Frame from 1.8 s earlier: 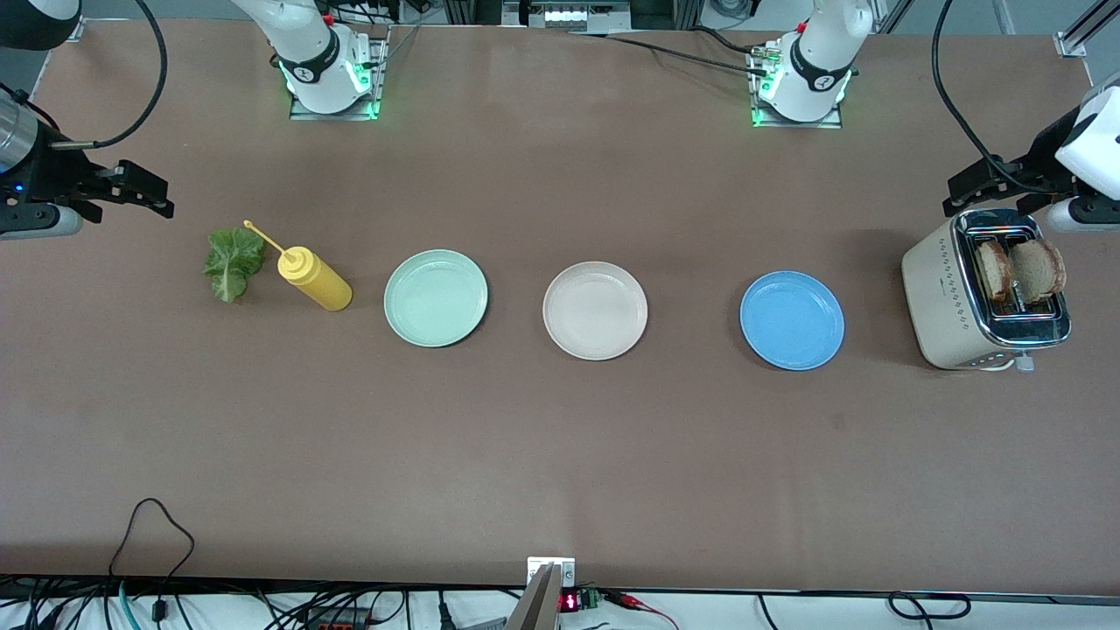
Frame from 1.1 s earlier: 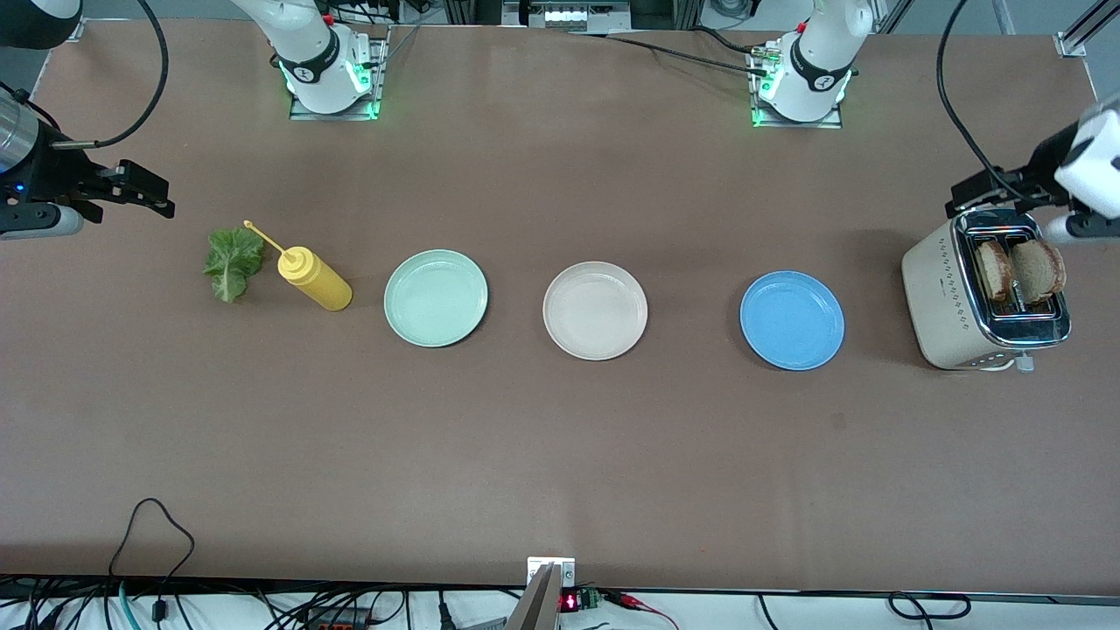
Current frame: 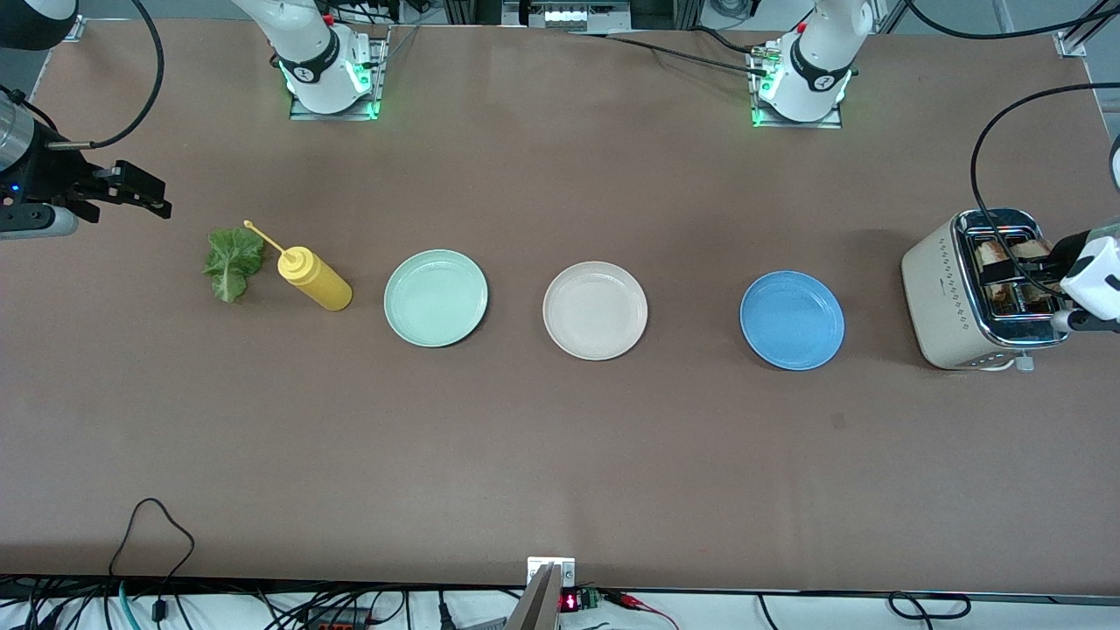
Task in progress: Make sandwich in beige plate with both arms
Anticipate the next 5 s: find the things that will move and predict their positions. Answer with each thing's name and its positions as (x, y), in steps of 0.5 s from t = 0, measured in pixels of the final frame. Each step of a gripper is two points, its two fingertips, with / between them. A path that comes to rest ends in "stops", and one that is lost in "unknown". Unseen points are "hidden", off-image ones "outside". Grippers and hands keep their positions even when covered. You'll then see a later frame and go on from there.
bread slice: (994, 271) (994, 271) (994, 271) (1004, 273) (1014, 272) (931, 268) (741, 288) (633, 307) (606, 307) (596, 302) (587, 296)
robot's left gripper: (982, 280)/(1040, 279) (974, 283)/(1028, 281) (978, 280)/(1016, 277) (992, 274)/(998, 273) (1052, 256)/(1058, 256) (961, 257)/(967, 259) (734, 279)/(738, 280) (642, 306)/(646, 306) (596, 302)/(599, 302) stops
robot's right gripper: (99, 217)/(165, 213) (95, 221)/(159, 220) (112, 231)/(174, 229) (125, 241)/(185, 234) (130, 243)/(190, 236) (131, 243)/(190, 236) (140, 234)/(198, 227) (141, 226)/(193, 206) (123, 225)/(163, 193) (149, 241)/(172, 197) (194, 258)/(204, 212)

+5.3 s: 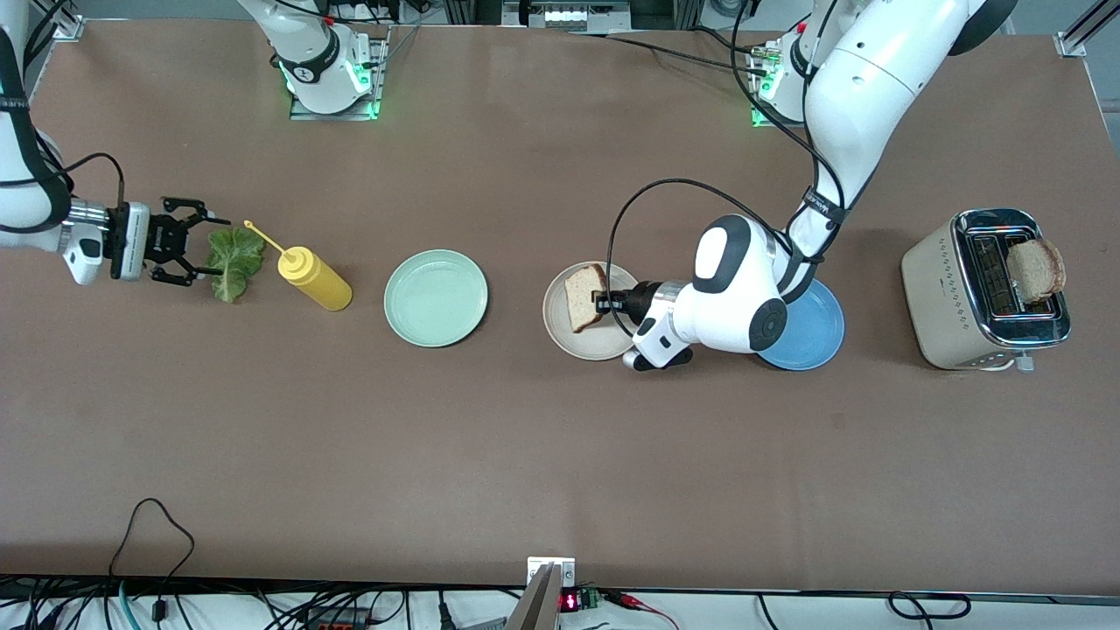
yellow mustard bottle: (313, 277) (313, 277) (313, 277) (313, 277) (313, 277) (314, 277) (320, 278) (326, 280) (338, 289) (368, 297) (404, 299)
robot's left gripper: (592, 295)/(596, 294) (590, 302)/(614, 299) (601, 316)/(638, 310) (630, 321)/(670, 316) (716, 341)/(764, 342) (852, 344)/(911, 344) (943, 276)/(1011, 275) (947, 247)/(1014, 245) (941, 236)/(1007, 235) stops
robot's right gripper: (220, 269)/(227, 224) (248, 288)/(256, 242) (271, 300)/(280, 255) (285, 300)/(293, 256) (295, 300)/(302, 256) (308, 301)/(314, 257) (322, 298)/(326, 263) (332, 297)/(335, 270) (339, 305)/(341, 276) (367, 315)/(372, 284) (401, 328)/(409, 299)

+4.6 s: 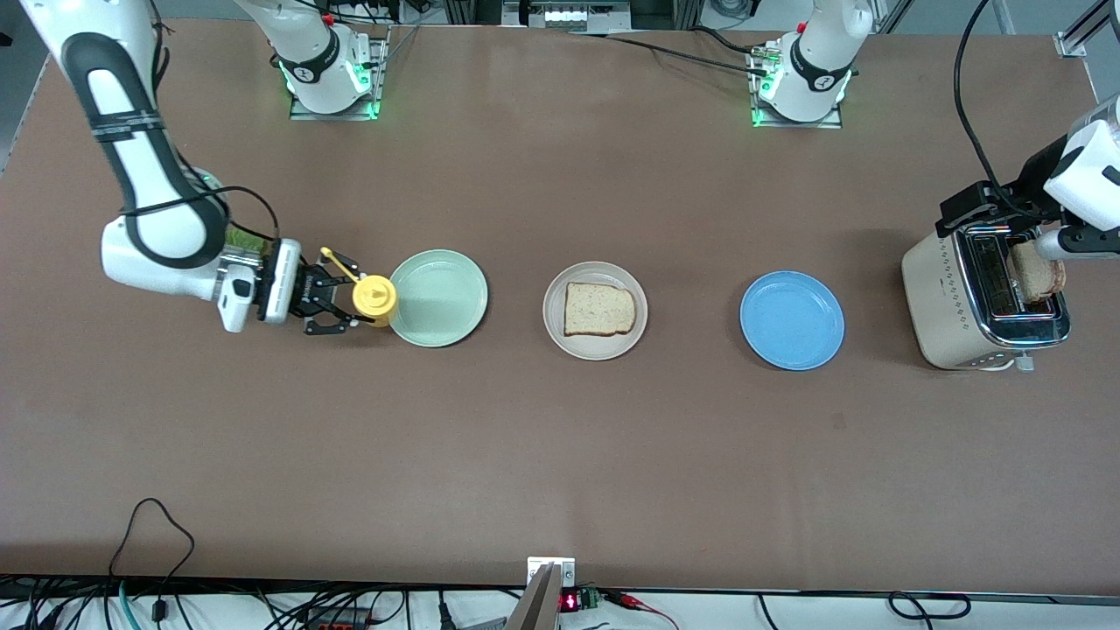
yellow mustard bottle: (375, 299) (412, 299) (449, 299) (479, 296) (504, 292) (521, 289) (519, 289) (515, 292) (473, 314) (367, 309) (327, 298)
robot's right gripper: (375, 318)/(381, 288) (405, 328)/(414, 299) (425, 318)/(437, 290) (457, 302)/(471, 275) (477, 296)/(491, 270) (495, 298)/(506, 272) (497, 298)/(506, 272) (493, 300)/(504, 276) (445, 324)/(462, 299) (345, 326)/(356, 295) (319, 317)/(325, 287)

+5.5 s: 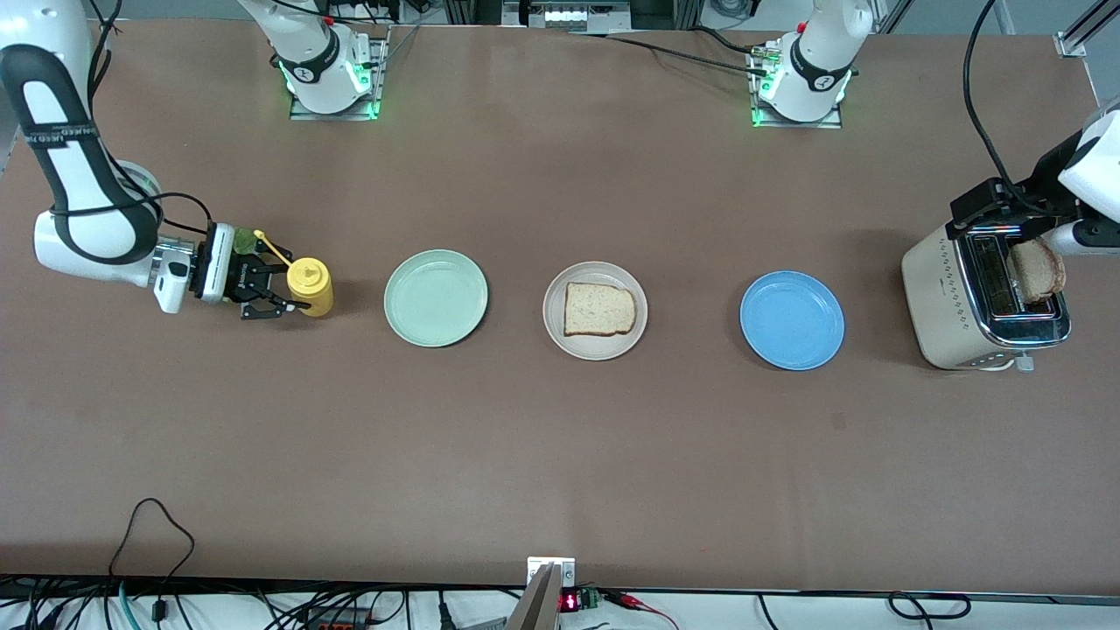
robot's right gripper: (309, 304)/(314, 276) (322, 301)/(325, 276) (321, 301)/(325, 274) (311, 307)/(317, 262) (294, 305)/(302, 260) (250, 302)/(261, 256) (181, 305)/(197, 255) (124, 298)/(150, 247) (146, 270)/(194, 231) (151, 244)/(211, 229) (127, 250)/(189, 243)

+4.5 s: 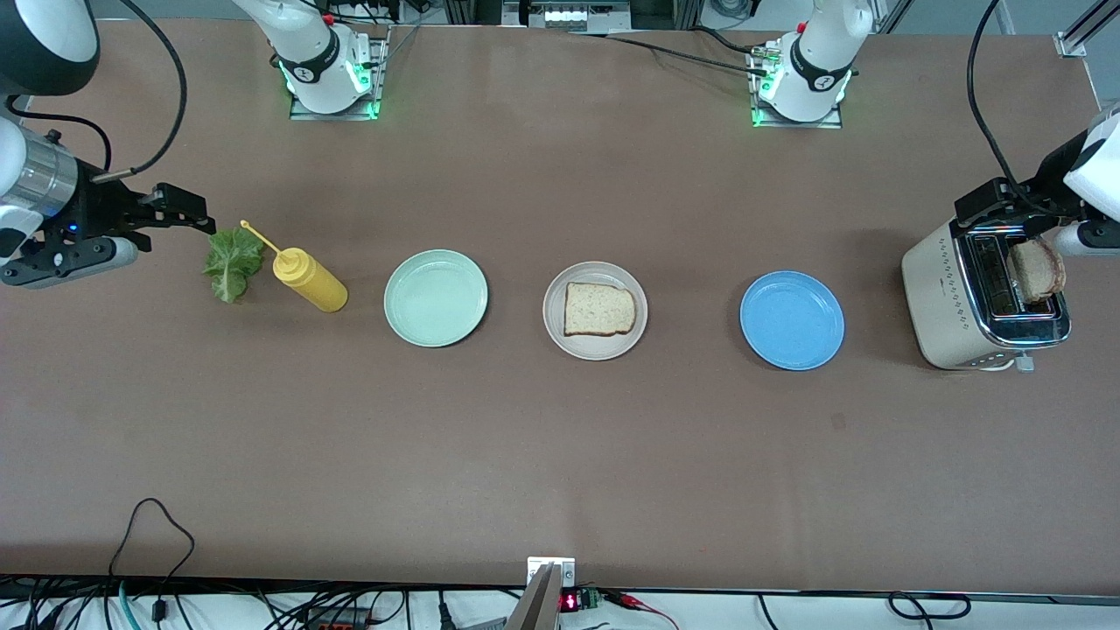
green lettuce leaf: (233, 261) (233, 261) (233, 261) (233, 261) (233, 261) (233, 261) (233, 261) (219, 252) (165, 227) (244, 225) (338, 225)
robot's right gripper: (151, 245)/(210, 229) (128, 248)/(190, 241) (153, 272)/(207, 269) (175, 279)/(224, 277) (187, 290)/(233, 288) (199, 292)/(237, 290) (214, 293)/(229, 292) (214, 295)/(216, 294) (142, 265)/(145, 265) (131, 238)/(134, 237) (284, 237)/(287, 238)

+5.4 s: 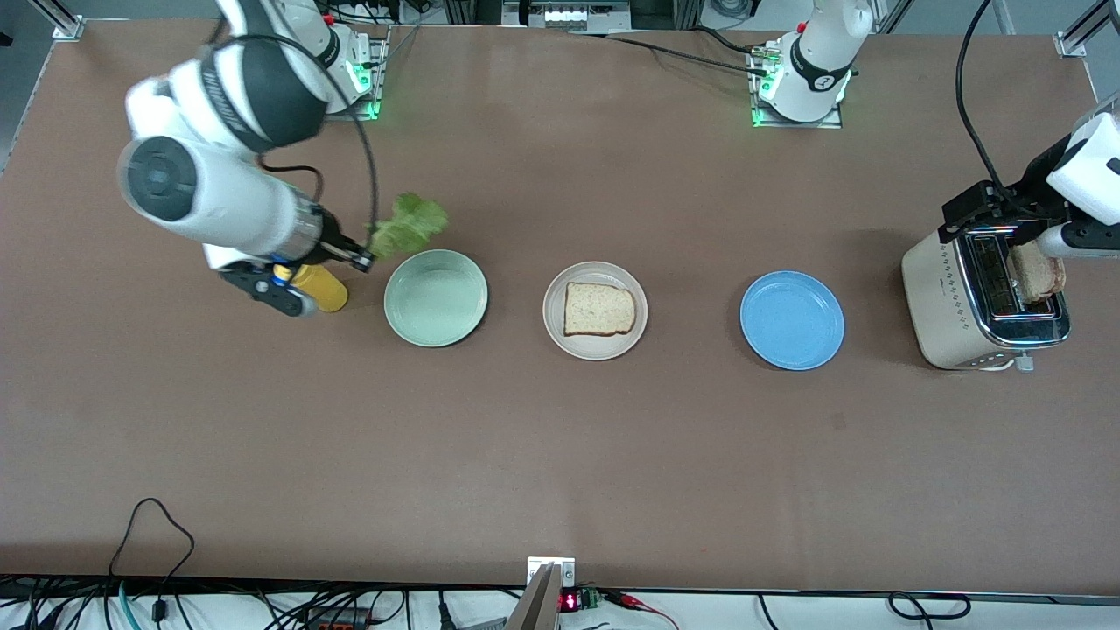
green lettuce leaf: (406, 226) (510, 266) (569, 304) (601, 315) stops
robot's left gripper: (943, 238)/(1012, 240) (946, 237)/(1015, 239) (949, 237)/(1018, 238) (954, 238)/(1021, 239) (966, 241)/(1033, 240) (961, 241)/(1028, 240) (944, 241)/(1012, 243) (937, 240)/(1003, 241) (962, 249)/(1024, 245) (993, 267)/(1051, 258) (975, 268)/(1032, 262)
robot's right gripper: (365, 256)/(367, 258) (459, 281)/(460, 282) (524, 309)/(526, 311) (558, 315)/(559, 317) (564, 301)/(572, 324) (538, 292)/(557, 334) (426, 284)/(461, 321) (267, 290)/(317, 310) (116, 264)/(178, 271) (77, 221)/(145, 230) (93, 225)/(158, 231)

